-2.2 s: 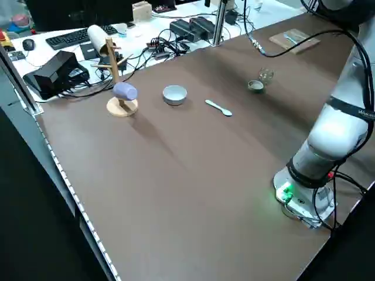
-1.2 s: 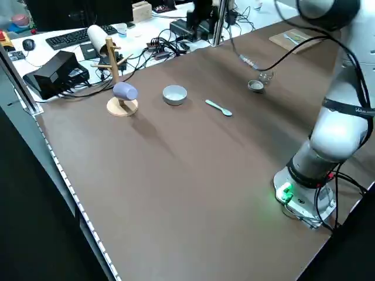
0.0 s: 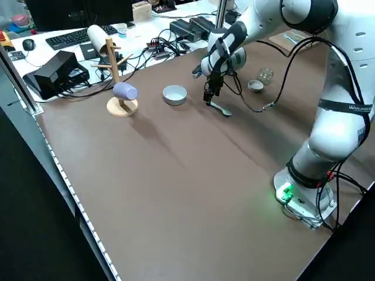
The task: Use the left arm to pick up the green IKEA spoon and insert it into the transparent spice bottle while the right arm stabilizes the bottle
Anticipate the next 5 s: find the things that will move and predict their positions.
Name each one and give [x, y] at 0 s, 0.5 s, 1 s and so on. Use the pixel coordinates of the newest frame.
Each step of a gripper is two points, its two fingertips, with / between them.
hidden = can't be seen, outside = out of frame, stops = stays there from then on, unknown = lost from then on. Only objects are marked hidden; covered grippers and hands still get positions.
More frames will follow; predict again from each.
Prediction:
light green plastic spoon: [219, 108] [219, 108] [218, 104] [216, 99] [215, 95] [218, 83] [220, 75] [222, 69] [224, 64] stops
left gripper: [208, 105]/[217, 95] [209, 110]/[217, 102] [208, 105]/[214, 99] [208, 99]/[212, 94] [207, 94]/[209, 90] [210, 81]/[213, 78] [213, 74]/[215, 71] [215, 68]/[218, 65] [217, 63]/[221, 60] [219, 61]/[223, 59] [223, 59]/[227, 57]

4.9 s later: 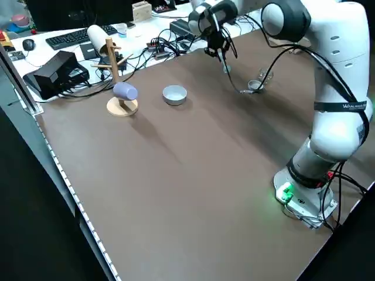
left gripper: [220, 60]/[224, 59] [231, 56]/[235, 55] [242, 52]/[246, 51] [251, 50]/[254, 49] [255, 52]/[258, 52] [259, 55]/[262, 55] [262, 58]/[265, 59] [262, 61]/[265, 63] [262, 63]/[266, 65] [261, 64]/[267, 66] [260, 64]/[268, 68]

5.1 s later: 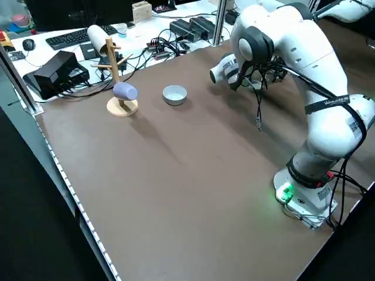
left gripper: [260, 64]/[268, 68] [257, 55]/[267, 60] [248, 41]/[259, 44] [225, 35]/[240, 35] [210, 30]/[229, 28] [207, 24]/[228, 21] [203, 18]/[226, 14] [206, 13]/[233, 10] [210, 11]/[239, 7] [207, 13]/[232, 9] [206, 12]/[231, 8]
right gripper: [261, 75]/[270, 81] [261, 75]/[270, 81] [261, 75]/[270, 81] [260, 73]/[272, 81] [263, 66]/[276, 73] [269, 56]/[282, 59] [275, 45]/[288, 45] [282, 31]/[293, 29] [288, 18]/[296, 16] outside outside

